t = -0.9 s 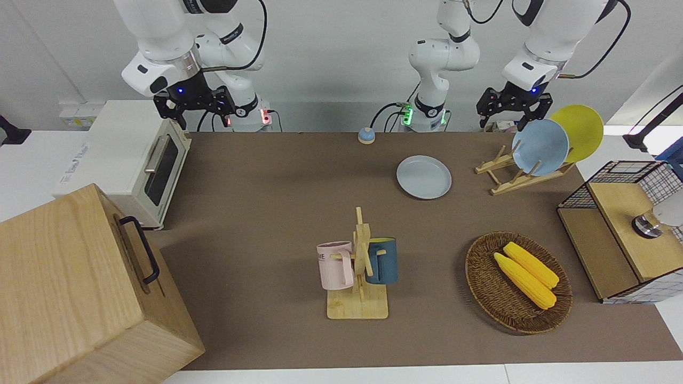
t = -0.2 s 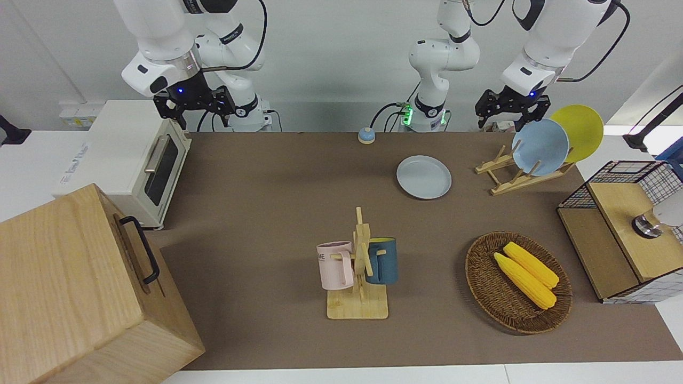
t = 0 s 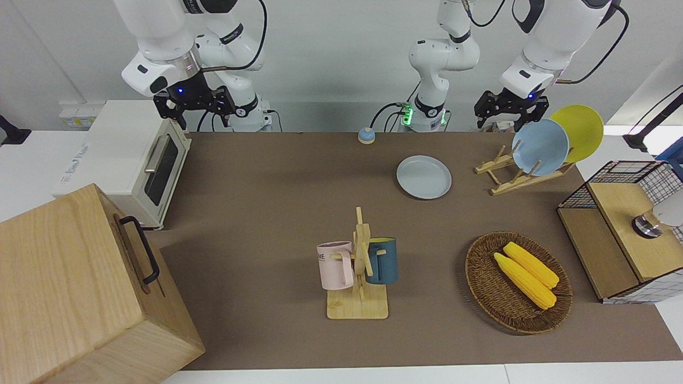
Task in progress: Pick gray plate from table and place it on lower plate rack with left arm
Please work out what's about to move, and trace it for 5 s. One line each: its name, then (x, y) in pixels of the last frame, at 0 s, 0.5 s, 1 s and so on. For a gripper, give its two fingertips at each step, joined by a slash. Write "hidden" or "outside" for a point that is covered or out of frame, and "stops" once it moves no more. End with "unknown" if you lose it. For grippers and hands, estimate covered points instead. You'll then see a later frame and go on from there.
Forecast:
robot's left gripper: (480, 126)/(514, 129) (479, 126)/(511, 129) (471, 131)/(501, 134) (461, 153)/(489, 154) (449, 162)/(475, 162) (444, 165)/(470, 165) (442, 171)/(466, 170) (440, 174)/(462, 174) (448, 176)/(451, 176) (449, 176)/(450, 176) (457, 172)/(458, 172)

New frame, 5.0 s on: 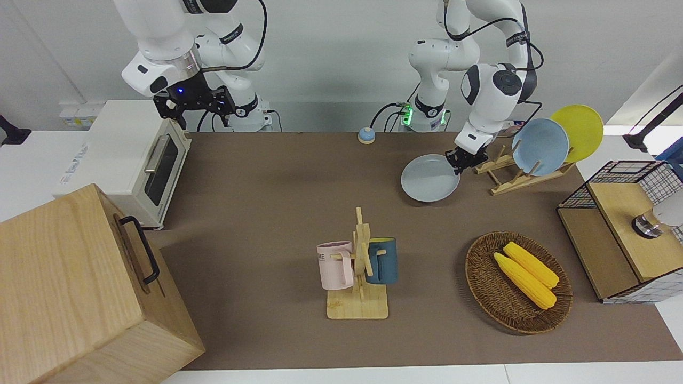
gray plate: (430, 178) (438, 167) (447, 157) (474, 156) (501, 155) (508, 156) (516, 157) (509, 162) stops
robot's left gripper: (457, 172)/(458, 172) (467, 161)/(468, 161) (477, 150)/(478, 150) (501, 146)/(503, 146) (528, 138)/(529, 138) (546, 133)/(547, 132) (541, 138)/(542, 137) (531, 148)/(534, 146) (519, 152)/(544, 142) (509, 151)/(540, 141) (493, 148)/(526, 141)

